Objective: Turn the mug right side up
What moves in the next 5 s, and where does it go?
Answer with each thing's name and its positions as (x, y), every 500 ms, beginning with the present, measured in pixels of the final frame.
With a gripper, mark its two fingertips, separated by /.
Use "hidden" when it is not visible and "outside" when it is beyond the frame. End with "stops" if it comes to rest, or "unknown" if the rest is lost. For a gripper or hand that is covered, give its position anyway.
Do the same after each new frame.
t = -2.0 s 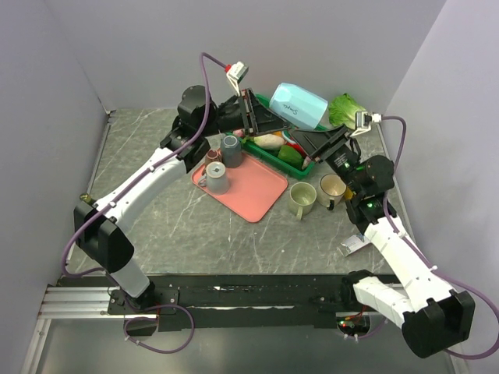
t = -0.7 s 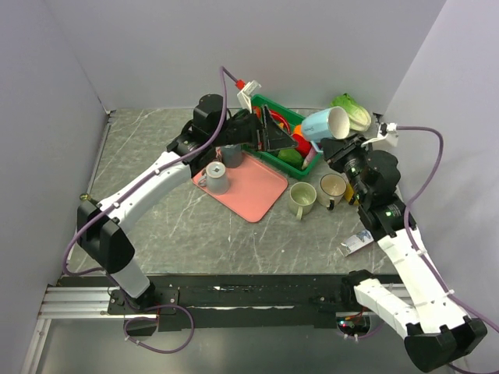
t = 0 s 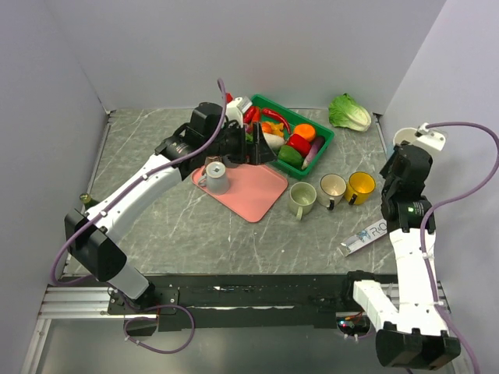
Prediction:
light blue mug: (403, 143) hidden hidden hidden hidden hidden (394, 191) stops
robot's left gripper: (256, 156)/(276, 158) (248, 164)/(269, 166) (245, 165)/(265, 165) (245, 166)/(265, 166) (245, 167)/(266, 167) (244, 172)/(265, 171) (222, 169)/(247, 168) (207, 167)/(232, 173) (195, 170)/(217, 179) (205, 175)/(224, 185) (208, 175)/(226, 185)
robot's right gripper: (397, 159)/(402, 161) (400, 187)/(404, 189) (396, 192)/(400, 194) (388, 197)/(392, 199) (387, 195)/(391, 197) (385, 190)/(402, 199) (387, 175)/(409, 190) (350, 165)/(370, 175) stops

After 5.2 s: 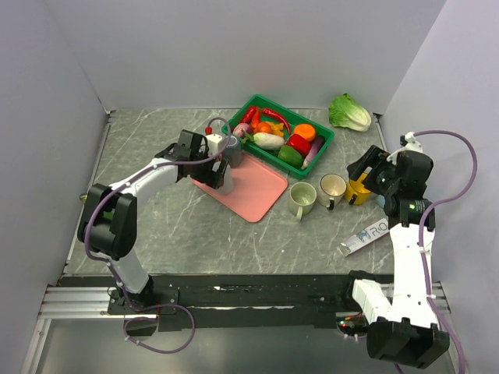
pale gray footed mug: (222, 178) (223, 178) (225, 177) (225, 176) (225, 175) (225, 176) (232, 170) (251, 144) (259, 112) (259, 109) (254, 102)
robot's left gripper: (203, 174)/(222, 184) (207, 175)/(224, 184) (212, 182)/(221, 186) (214, 182)/(218, 184) (212, 180)/(220, 183) (217, 182)/(218, 183) (219, 184)/(220, 184) (244, 156)/(244, 157) (256, 131)/(256, 131) (257, 129)/(257, 130) (253, 124)/(254, 125)
robot's right gripper: (349, 166)/(370, 177) (349, 168)/(369, 178) (350, 170)/(370, 180) (350, 171)/(371, 181) (350, 171)/(371, 181) (350, 171)/(371, 182) (335, 169)/(357, 177) (295, 173)/(307, 166) (259, 156)/(267, 147) (261, 132)/(264, 127) (256, 126)/(257, 125)

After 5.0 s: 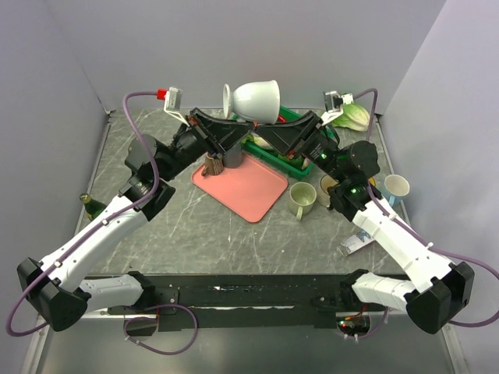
pale gray footed mug: (254, 102) (252, 101) (255, 110) (273, 145) (288, 196) (289, 218) (275, 217) (271, 221) stops
robot's left gripper: (253, 124)/(254, 125) (251, 125)/(257, 129) (244, 131)/(258, 138) (218, 128)/(240, 134) (217, 128)/(242, 132) (218, 130)/(244, 134) (218, 131)/(244, 134) (216, 133)/(243, 136) (210, 130)/(236, 132) (201, 137)/(226, 139) (199, 167)/(222, 171)
robot's right gripper: (256, 126)/(257, 125) (254, 124)/(255, 123) (267, 125)/(268, 124) (284, 157)/(286, 156) (296, 204)/(299, 204) (296, 225)/(299, 225) (279, 228)/(283, 227) (277, 231)/(281, 230) (269, 233)/(290, 224) (270, 208)/(296, 201) (287, 186)/(314, 186)

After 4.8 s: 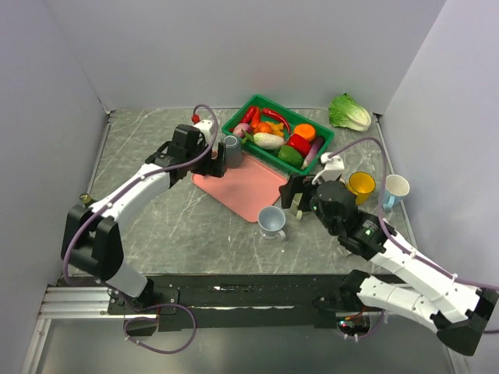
brown striped mug: (214, 163) (214, 163) (214, 163) (214, 162) (215, 161) (209, 158) (217, 142) (235, 124) (243, 126) stops
robot's left gripper: (201, 164)/(225, 169) (202, 169)/(217, 171) (205, 166)/(216, 168) (205, 168)/(210, 169) (209, 169)/(209, 169) (202, 173)/(203, 173) (214, 152)/(214, 152) (235, 134)/(235, 134) (244, 142)/(244, 142) stops
robot's right gripper: (280, 187)/(308, 186) (288, 189)/(314, 189) (287, 189)/(313, 189) (287, 188)/(313, 190) (287, 188)/(312, 191) (282, 190)/(307, 192) (263, 185)/(283, 185) (244, 163)/(256, 161) (244, 151)/(250, 149) (247, 147)/(247, 147) (248, 146)/(248, 146)

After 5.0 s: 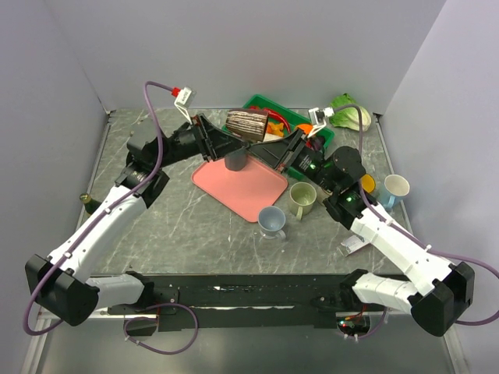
brown striped mug: (246, 125) (263, 129) (309, 178) (313, 210) (304, 226) (296, 230) hidden (295, 229) stops
robot's left gripper: (247, 142)/(249, 143) (241, 144)/(253, 148) (221, 134)/(242, 138) (219, 136)/(242, 138) (217, 142)/(240, 143) (215, 143)/(238, 144) (213, 146)/(237, 147) (207, 145)/(232, 149) (207, 143)/(231, 143) (220, 142)/(236, 137) (223, 148)/(233, 144)
robot's right gripper: (249, 145)/(249, 145) (263, 149)/(265, 149) (309, 196)/(312, 196) (315, 227)/(318, 227) (303, 238)/(306, 238) (297, 243)/(299, 243) (287, 245)/(304, 244) (288, 231)/(312, 231) (295, 210)/(320, 212) (301, 206)/(326, 209) (300, 207)/(324, 211)

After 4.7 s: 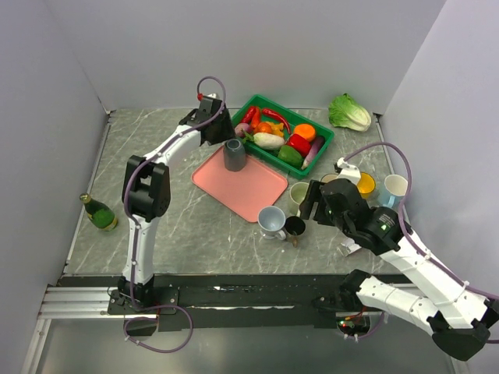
dark gray mug: (235, 155) (231, 167) (228, 177) (228, 182) (228, 181) (234, 180) (246, 175) (253, 170) (256, 167) (254, 165) (250, 166)
robot's left gripper: (222, 142)/(235, 138) (221, 153)/(231, 148) (212, 168)/(223, 163) (202, 173)/(213, 171) (200, 181)/(214, 183) (208, 169)/(221, 179) (220, 166)/(233, 177) (241, 165)/(253, 178) (243, 169)/(250, 176) (243, 172)/(245, 173) (241, 174)/(243, 175)
robot's right gripper: (301, 206)/(326, 210) (299, 209)/(323, 213) (296, 209)/(319, 213) (292, 209)/(314, 213) (288, 210)/(311, 213) (286, 209)/(308, 211) (285, 209)/(307, 211) (283, 208)/(306, 210) (283, 209)/(305, 211) (283, 208)/(305, 211) (275, 200)/(300, 203)

